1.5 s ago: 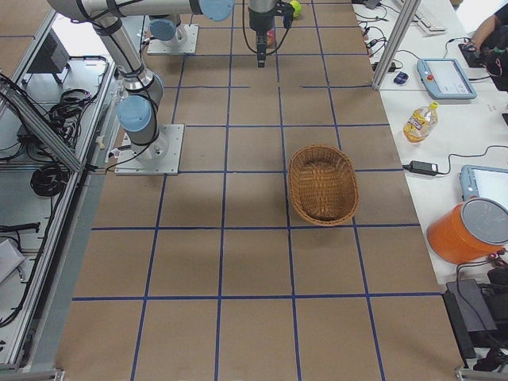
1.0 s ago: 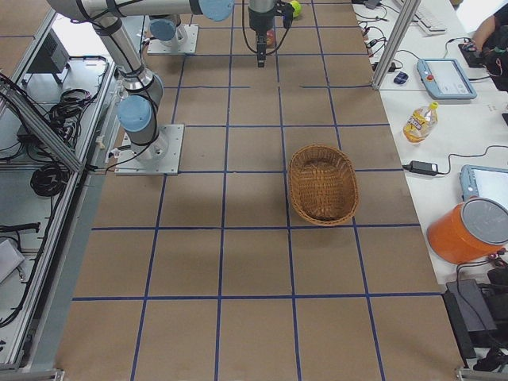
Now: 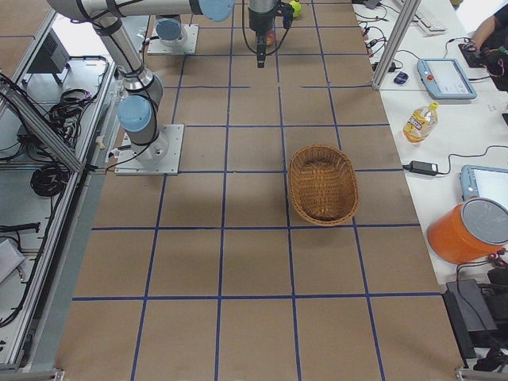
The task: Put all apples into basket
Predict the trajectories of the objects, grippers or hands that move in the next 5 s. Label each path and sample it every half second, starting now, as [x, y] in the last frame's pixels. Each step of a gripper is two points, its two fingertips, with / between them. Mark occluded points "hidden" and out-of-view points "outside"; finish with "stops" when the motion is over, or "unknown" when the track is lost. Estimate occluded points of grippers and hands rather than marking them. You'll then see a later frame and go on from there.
red-yellow apple: [270, 37] [271, 38] [272, 38] [274, 44] [277, 68] [277, 75] [276, 80] stops
robot's left gripper: [273, 11]/[273, 19] [272, 26]/[271, 34] [270, 33]/[270, 41] [278, 39]/[280, 45] [278, 65]/[282, 70] [277, 70]/[281, 78] [287, 36]/[290, 45] outside/[280, 1] outside outside/[254, 4] [257, 6]/[255, 12]
robot's right gripper: [261, 51]/[261, 67] [260, 51]/[260, 68] [260, 51]/[260, 68] [262, 49]/[262, 66] [262, 50]/[262, 66] [262, 49]/[262, 66] [264, 52]/[264, 68] [281, 64]/[280, 80] [282, 64]/[282, 79] [282, 65]/[282, 80] [281, 71]/[281, 86]

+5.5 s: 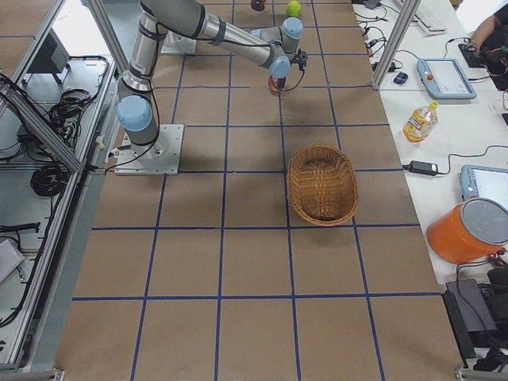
red-yellow apple: [276, 83] [278, 83] [285, 92] [300, 118] [315, 145] [317, 167] [311, 177] [307, 178] stops
dark red apple: [258, 4] [267, 15] [274, 31] [278, 53] [283, 75] [287, 91] [288, 98] hidden hidden [287, 101] [288, 101]
robot's left gripper: [260, 2]/[258, 8] [275, 8]/[273, 14] [273, 31]/[274, 36] [280, 54]/[282, 59] [283, 70]/[286, 76] [294, 48]/[297, 53] [294, 1]/[293, 9] outside outside [296, 0]/[290, 7] [295, 5]/[290, 11]
robot's right gripper: [279, 73]/[279, 88] [278, 77]/[278, 88] [290, 78]/[289, 90] [316, 108]/[315, 121] [324, 143]/[324, 157] [319, 165]/[319, 179] [316, 169]/[314, 188] [320, 140]/[318, 160] [313, 86]/[313, 104] [296, 77]/[297, 93] [293, 85]/[294, 100]

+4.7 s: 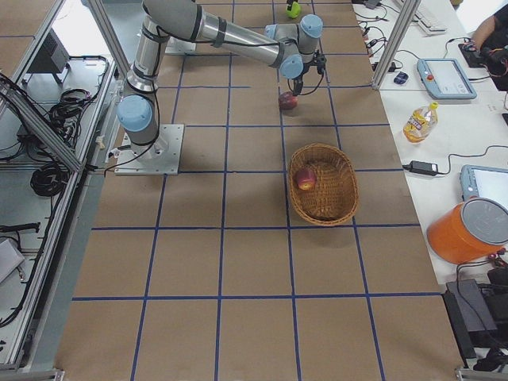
dark red apple: [287, 101] [289, 101] [291, 100] [293, 100] [311, 124] [319, 151] [319, 180] [320, 206] [317, 205] stops
green apple: [294, 9] [293, 13] [293, 17] [293, 21] hidden hidden hidden [290, 81] hidden hidden hidden
robot's left gripper: [296, 2]/[290, 9] [296, 4]/[290, 10] [297, 0]/[294, 7] [293, 16]/[293, 20] [292, 46]/[295, 53] [289, 69]/[292, 78] [298, 52]/[299, 63] outside outside outside outside
robot's right gripper: [294, 80]/[295, 96] [292, 89]/[293, 103] [288, 95]/[288, 109] [294, 95]/[294, 107] [316, 112]/[315, 127] [320, 163]/[323, 182] [322, 194]/[325, 212] [321, 194]/[324, 215] [322, 155]/[326, 176] [319, 91]/[317, 109] [314, 74]/[309, 89]

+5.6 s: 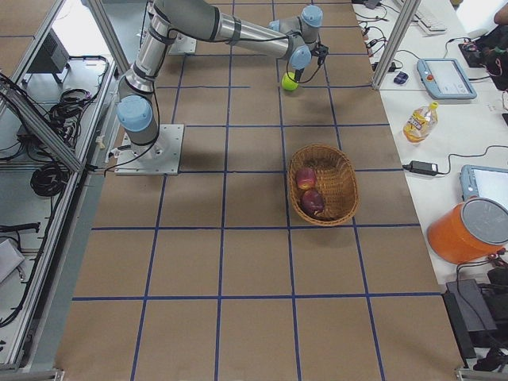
green apple: [290, 81] [290, 81] [292, 80] [305, 102] [321, 130] [324, 147] [320, 158] [316, 161] [312, 161] stops
robot's right gripper: [301, 68]/[296, 82] [293, 73]/[288, 86] [293, 74]/[289, 86] [308, 73]/[304, 85] [329, 117]/[327, 131] [324, 145]/[324, 160] [319, 149]/[318, 165] [322, 135]/[322, 152] [306, 89]/[304, 105] [281, 62]/[277, 76] [253, 65]/[249, 81]

